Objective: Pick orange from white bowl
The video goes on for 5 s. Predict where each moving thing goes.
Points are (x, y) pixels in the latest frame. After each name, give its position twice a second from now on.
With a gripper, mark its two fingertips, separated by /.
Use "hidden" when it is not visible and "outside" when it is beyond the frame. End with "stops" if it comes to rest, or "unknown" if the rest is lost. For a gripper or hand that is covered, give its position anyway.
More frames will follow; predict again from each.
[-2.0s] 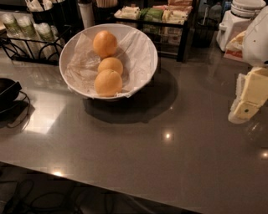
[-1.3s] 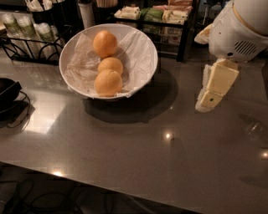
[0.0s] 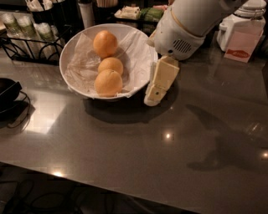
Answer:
robot gripper with cream fingers: (148, 103)/(147, 42) (142, 103)/(143, 41) (121, 99)/(131, 43) (110, 95)/(128, 46) (105, 93)/(126, 48) (99, 90)/(122, 51) (89, 84)/(113, 51) (90, 83)/(112, 52) (89, 83)/(112, 53) (91, 84)/(113, 55) (92, 84)/(114, 56)

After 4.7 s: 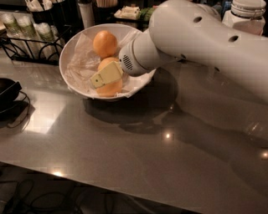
robot gripper with cream fingers: (92, 84)/(114, 55) (92, 85)/(114, 57) (93, 85)/(114, 58) (93, 86)/(114, 59) (93, 86)/(113, 60) (92, 88)/(112, 62) (91, 89)/(111, 65) (95, 89)/(109, 73) (94, 89)/(109, 74) (95, 89)/(110, 74) (96, 85)/(111, 71)

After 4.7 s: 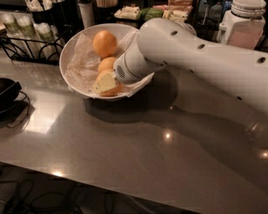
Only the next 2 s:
orange: (110, 83) (112, 78) (113, 71) (114, 67) (116, 69)
robot gripper with cream fingers: (95, 89)/(110, 74) (97, 83)/(112, 69) (99, 79)/(113, 62) (102, 78)/(113, 57) (105, 84)/(114, 57)

